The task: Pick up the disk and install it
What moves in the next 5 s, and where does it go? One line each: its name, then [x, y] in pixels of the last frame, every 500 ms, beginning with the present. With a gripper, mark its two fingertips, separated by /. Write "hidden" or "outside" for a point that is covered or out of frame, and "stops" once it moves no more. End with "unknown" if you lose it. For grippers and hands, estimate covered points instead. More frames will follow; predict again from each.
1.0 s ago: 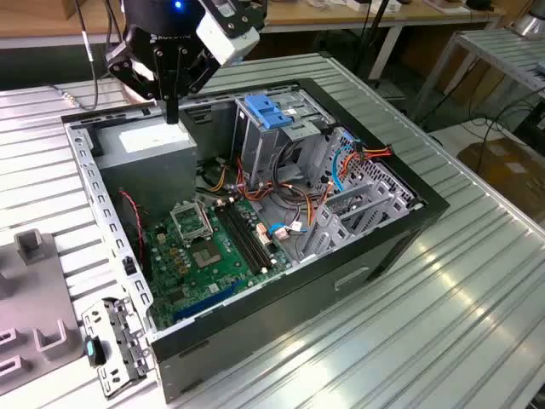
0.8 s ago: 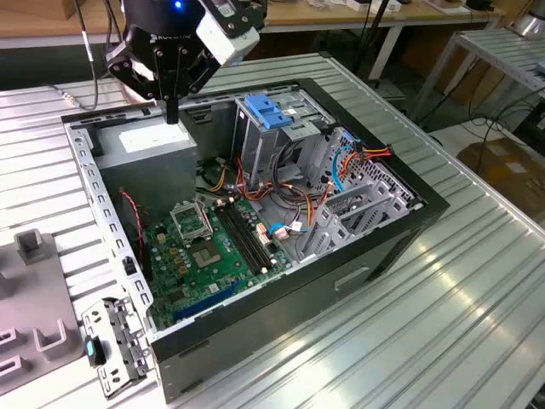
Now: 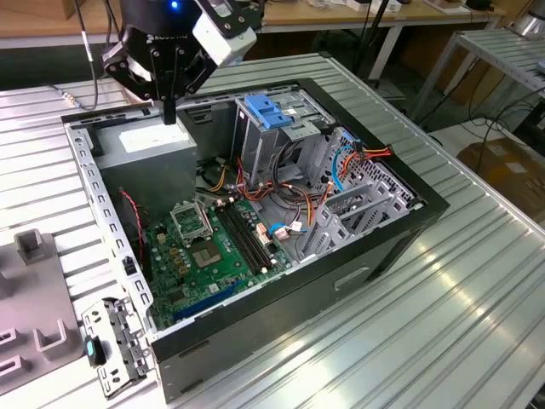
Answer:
gripper: [171, 121]/[170, 121] [167, 122]/[167, 122] [164, 123]/[164, 123] [158, 124]/[158, 124] [154, 125]/[154, 125] [149, 127]/[149, 127] [144, 128]/[144, 128] [137, 130]/[136, 130] [125, 132]/[124, 132] [114, 135]/[113, 135] [106, 137]/[106, 137]

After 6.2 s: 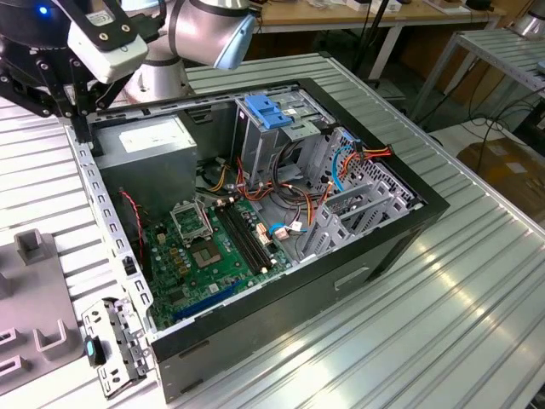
gripper: [84, 138]/[83, 138] [73, 135]/[73, 135] [65, 137]/[64, 137] [63, 137]/[62, 137] [62, 137]/[61, 137] [58, 138]/[57, 138] [53, 139]/[52, 139] [48, 140]/[47, 140] [43, 141]/[42, 141] [37, 142]/[37, 142] [33, 143]/[32, 143]

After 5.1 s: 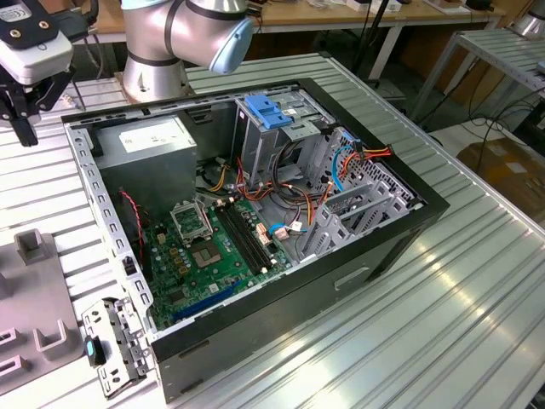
gripper: [32, 143]/[31, 143] [26, 144]/[26, 144] [22, 145]/[21, 145] [17, 146]/[16, 146] [11, 147]/[11, 147] [5, 149]/[4, 149] outside outside outside outside outside

